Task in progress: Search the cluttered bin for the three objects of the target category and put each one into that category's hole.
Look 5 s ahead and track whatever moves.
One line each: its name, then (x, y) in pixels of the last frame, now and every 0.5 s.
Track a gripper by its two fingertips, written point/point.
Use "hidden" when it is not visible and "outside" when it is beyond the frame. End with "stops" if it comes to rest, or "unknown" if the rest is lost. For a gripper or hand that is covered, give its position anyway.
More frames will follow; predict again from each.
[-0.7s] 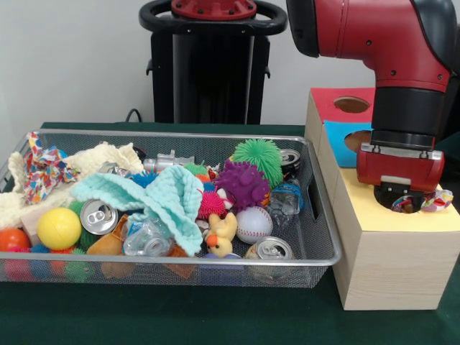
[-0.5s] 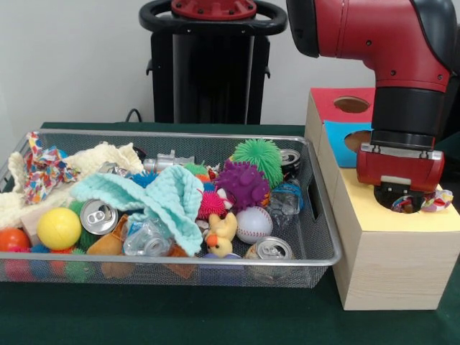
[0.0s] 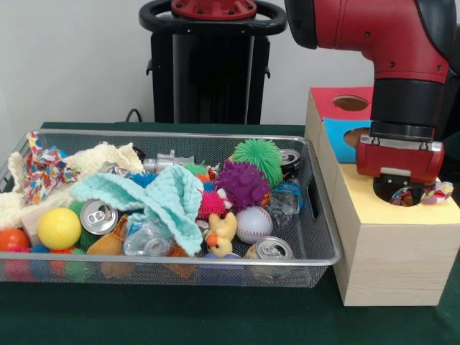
gripper: (398, 231)/(374, 227) (402, 189)/(376, 186) (362, 160)/(333, 155) (349, 158)/(320, 153) (351, 156)/(322, 151) (349, 133)/(343, 132) (353, 121)/(353, 121) (356, 128)/(356, 128) (363, 139)/(363, 139) (373, 142)/(373, 142) (383, 146)/(383, 146)

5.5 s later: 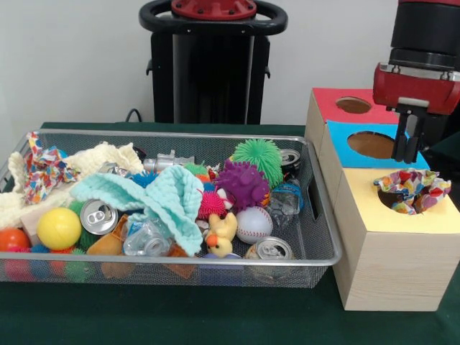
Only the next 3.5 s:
multicolored patterned cloth: (413, 191) (413, 192) (411, 196) (410, 199) (409, 200) (408, 199) stops
gripper: (397, 160)/(397, 160) (406, 171)/(406, 171) (390, 187)/(390, 187) (381, 210)/(381, 210) (379, 221)/(379, 221) (380, 221)/(380, 221) (394, 209)/(394, 209) (409, 194)/(409, 194)

